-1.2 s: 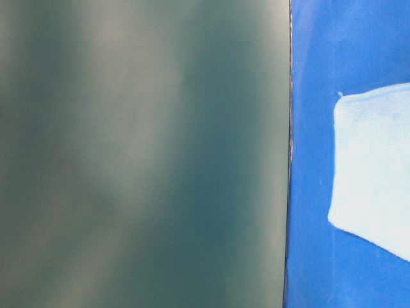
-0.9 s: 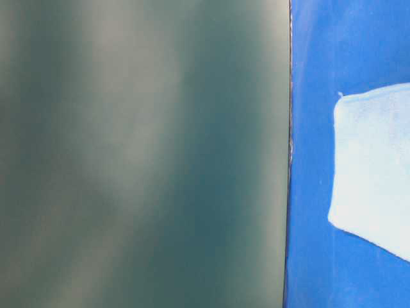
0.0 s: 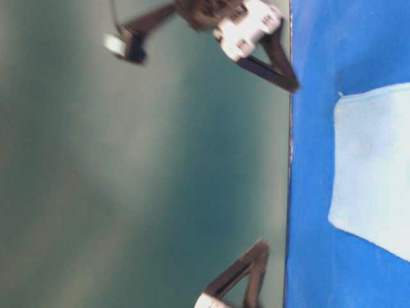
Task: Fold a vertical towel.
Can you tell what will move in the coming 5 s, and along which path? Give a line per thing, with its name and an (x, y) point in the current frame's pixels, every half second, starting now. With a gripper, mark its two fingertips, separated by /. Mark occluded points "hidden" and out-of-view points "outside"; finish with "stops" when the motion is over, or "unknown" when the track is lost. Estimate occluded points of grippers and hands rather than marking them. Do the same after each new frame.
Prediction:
light blue towel: (375, 168) (375, 168) (374, 168) (366, 164) (355, 158) (342, 153) (333, 150) (366, 145) (388, 141) stops
left gripper: (267, 244)/(261, 241) (336, 213)/(330, 210) (343, 216)/(339, 213) (328, 215)/(324, 213) (305, 213)/(301, 211) (277, 211)/(273, 208) (268, 223)/(263, 220) (353, 237)/(348, 234) (409, 245)/(407, 242) (409, 254)/(409, 249) (409, 264)/(409, 258)
right gripper: (298, 87)/(293, 90) (348, 106)/(344, 110) (347, 104)/(343, 107) (331, 102)/(327, 105) (307, 100)/(303, 103) (277, 98)/(273, 101) (263, 81)/(258, 85) (334, 62)/(329, 67) (388, 50)/(382, 56) (403, 37)/(399, 46) (409, 22)/(409, 32)

